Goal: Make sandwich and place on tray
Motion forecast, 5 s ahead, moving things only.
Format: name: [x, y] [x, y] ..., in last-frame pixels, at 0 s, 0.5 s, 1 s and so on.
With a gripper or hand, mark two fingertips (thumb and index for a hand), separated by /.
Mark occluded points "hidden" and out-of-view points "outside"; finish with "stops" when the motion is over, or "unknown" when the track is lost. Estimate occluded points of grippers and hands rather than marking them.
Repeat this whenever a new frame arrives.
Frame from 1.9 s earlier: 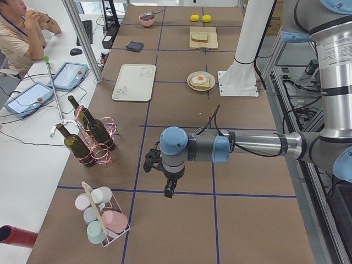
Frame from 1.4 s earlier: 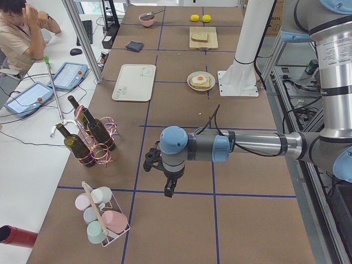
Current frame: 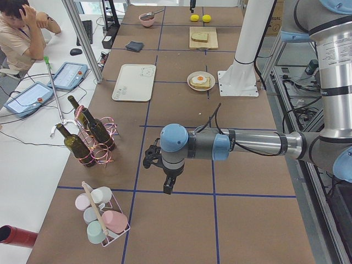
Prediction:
plain bread slice: [200, 37] [200, 37] [200, 37] [200, 37] [200, 37] [201, 37] [204, 37] [204, 37] [198, 44] [196, 56] [200, 70]
hand on the left: [20, 11]/[24, 5] [28, 13]/[33, 8] [28, 14]/[33, 9] [23, 14]/[27, 8] [19, 14]/[21, 8] [17, 14]/[19, 8] [14, 13]/[16, 6] [11, 10]/[11, 3] stops
hand on the right: [37, 20]/[36, 15] [41, 19]/[39, 14] [40, 19]/[38, 14] [37, 18]/[34, 14] [34, 18]/[31, 14] [33, 18]/[30, 14] [32, 17]/[29, 13] stops
robot's right gripper: [192, 16]/[191, 14] [195, 25]/[194, 24] [197, 33]/[196, 31] [199, 36]/[198, 34] [200, 37]/[199, 36] [200, 37]/[200, 37] [203, 35]/[202, 35] [203, 34]/[203, 34] [196, 41]/[196, 42] [192, 56]/[192, 56] [199, 70]/[199, 70]

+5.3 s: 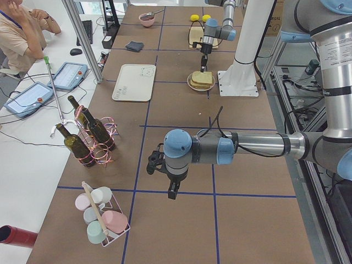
robot's left gripper: [174, 195]/[180, 175] [174, 196]/[180, 176] [174, 194]/[180, 174] [161, 181]/[170, 163] [133, 147]/[147, 133] [147, 118]/[160, 105] [173, 97]/[179, 84] [190, 89]/[190, 81] [193, 92]/[193, 88] [198, 93]/[197, 88] [201, 92]/[200, 89]
robot's right gripper: [201, 73]/[201, 72] [199, 73]/[199, 73] [192, 63]/[192, 60] [178, 47]/[178, 43] [174, 28]/[173, 24] [183, 12]/[181, 7] [192, 6]/[190, 1] stops

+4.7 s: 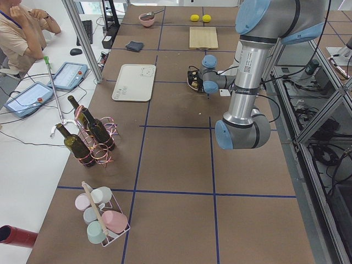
plain bread slice: [202, 78] [201, 78] [200, 78] [186, 76] [160, 71] [141, 68] [139, 71] [137, 75] stops
round white plate: [201, 81] [200, 81] [199, 81] [186, 78] [160, 73] [141, 70] [140, 74] [138, 77] stops
bread slice with fried egg: [201, 81] [200, 81] [199, 81] [186, 78] [160, 73] [141, 71] [139, 74] [137, 77] stops
hand on the left: [12, 13]/[14, 7] [15, 12]/[17, 6] [19, 11]/[21, 5] [21, 11]/[23, 5] [21, 12]/[24, 7] stops
robot's left gripper: [199, 92]/[198, 88] [201, 92]/[201, 89] [202, 92]/[202, 91] [194, 87]/[194, 86] [164, 81]/[164, 80] [139, 80]/[139, 79] [136, 83]/[136, 83] [136, 87]/[137, 80] [145, 89]/[149, 78] [155, 106]/[162, 96] [160, 156]/[171, 143]

